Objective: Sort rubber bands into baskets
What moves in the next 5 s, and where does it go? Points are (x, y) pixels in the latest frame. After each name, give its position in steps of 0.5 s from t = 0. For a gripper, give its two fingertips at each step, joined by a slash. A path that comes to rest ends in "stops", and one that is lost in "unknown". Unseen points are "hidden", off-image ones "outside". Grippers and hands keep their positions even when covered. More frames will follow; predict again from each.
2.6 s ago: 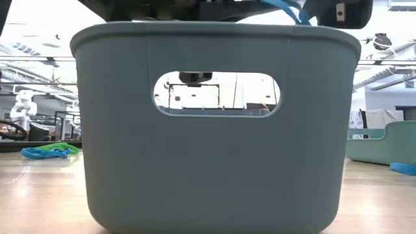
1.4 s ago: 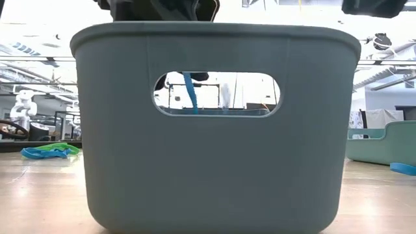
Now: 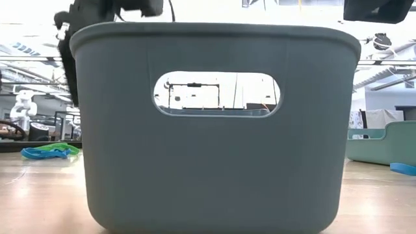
blue rubber band: (51, 153) (51, 153) (51, 153) hidden hidden (142, 7) (183, 8) (210, 52) (229, 91) hidden hidden
left gripper: (77, 107)/(90, 104) (66, 133)/(75, 131) (57, 154)/(63, 153) (70, 127)/(75, 126) (88, 88)/(92, 86) (145, 7)/(149, 5) (188, 3)/(192, 1) (208, 29)/(213, 27) (220, 51)/(232, 45) (202, 55)/(233, 36) (201, 38)/(225, 14)
right gripper: (344, 18)/(352, 19) (340, 21)/(349, 23) (335, 24)/(344, 25) (332, 25)/(342, 27) (330, 27)/(340, 29) (330, 27)/(340, 29) outside outside outside outside outside

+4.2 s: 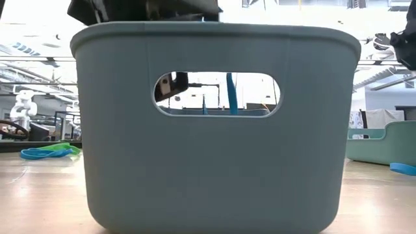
blue rubber band: (404, 169) (404, 169) (404, 169) (408, 171) (410, 172) hidden hidden (315, 1) hidden hidden hidden
left gripper: (211, 55)/(237, 42) (196, 55)/(231, 33) (205, 26)/(221, 1) (204, 27)/(225, 5) (206, 25)/(228, 7) (211, 20)/(229, 6) (216, 15)/(231, 6) (224, 14)/(239, 4) (266, 10)/(257, 7) (276, 12)/(264, 11) (259, 4)/(254, 3)
right gripper: outside outside outside outside outside outside outside (332, 0)/(338, 0) (323, 3)/(330, 5) (298, 4)/(307, 7) (293, 4)/(301, 7)

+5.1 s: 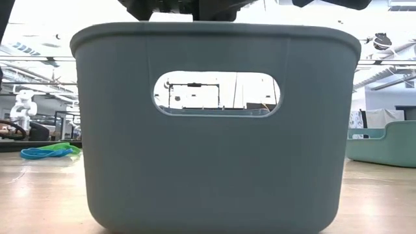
blue rubber band: hidden hidden (207, 81) (181, 89) (162, 95) hidden hidden hidden hidden hidden hidden
left gripper: (255, 1)/(251, 1) (219, 36)/(220, 35) (183, 70)/(188, 69) (166, 83)/(193, 75) (171, 80)/(210, 67) (201, 62)/(230, 49) (221, 91)/(235, 83) (223, 122)/(230, 119) (218, 139)/(224, 137) (212, 156)/(218, 156) (206, 116)/(211, 116)
right gripper: (293, 3)/(301, 7) (314, 8)/(322, 11) (335, 13)/(343, 16) (331, 17)/(339, 20) (324, 19)/(332, 23) outside outside outside outside outside outside

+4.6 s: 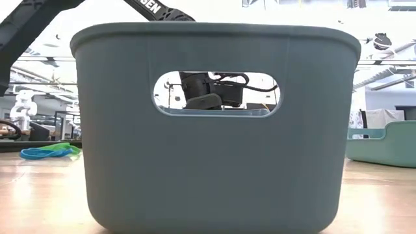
left gripper: (211, 159)/(216, 159) (205, 106)/(210, 105) (198, 52)/(203, 51) (181, 84)/(187, 83) (168, 84)/(183, 90) (177, 66)/(193, 68) (192, 70)/(204, 69) (209, 114)/(216, 112) (213, 150)/(222, 148) (218, 159)/(223, 158) (176, 105)/(181, 102)
right gripper: outside outside outside outside outside outside outside (299, 2)/(306, 8) (289, 7)/(298, 16) (276, 14)/(286, 22) (252, 75)/(261, 80)

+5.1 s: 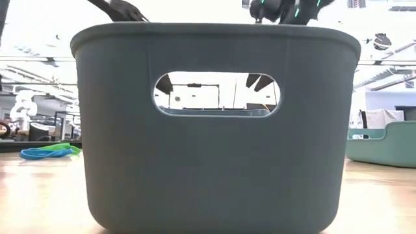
left gripper: (167, 94)/(172, 91) (162, 87)/(167, 84) (158, 82)/(163, 78) (159, 79)/(164, 75) (173, 68)/(178, 66) (198, 59)/(205, 56) (215, 57)/(221, 51) (226, 54)/(231, 50) (226, 52)/(229, 50) (216, 44)/(220, 41) (202, 16)/(208, 14)
right gripper: (248, 87)/(255, 91) (231, 122)/(245, 126) (219, 150)/(235, 155) (223, 131)/(228, 133) (222, 81)/(227, 83) (224, 54)/(228, 56) (223, 52)/(227, 54) (222, 51)/(228, 53) (228, 48)/(237, 51) (252, 36)/(265, 40) (289, 9)/(299, 11)

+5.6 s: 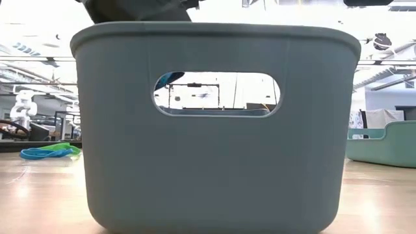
blue rubber band: hidden hidden hidden hidden hidden hidden hidden hidden hidden (253, 9) (244, 6)
left gripper: (168, 82)/(173, 79) (191, 102)/(198, 84) (201, 111)/(215, 88) (174, 62)/(200, 66) (189, 8)/(179, 5) (173, 8)/(164, 4) (170, 11)/(161, 7) outside outside (187, 1)/(182, 3) (195, 0)/(189, 1)
right gripper: (343, 3)/(351, 5) (315, 32)/(329, 35) (291, 62)/(308, 65) (282, 101)/(299, 105) (279, 146)/(296, 149) (279, 155)/(290, 157) (276, 140)/(282, 141) (266, 98)/(271, 100) (256, 50)/(261, 52) (246, 3)/(250, 5) (241, 1)/(246, 3)

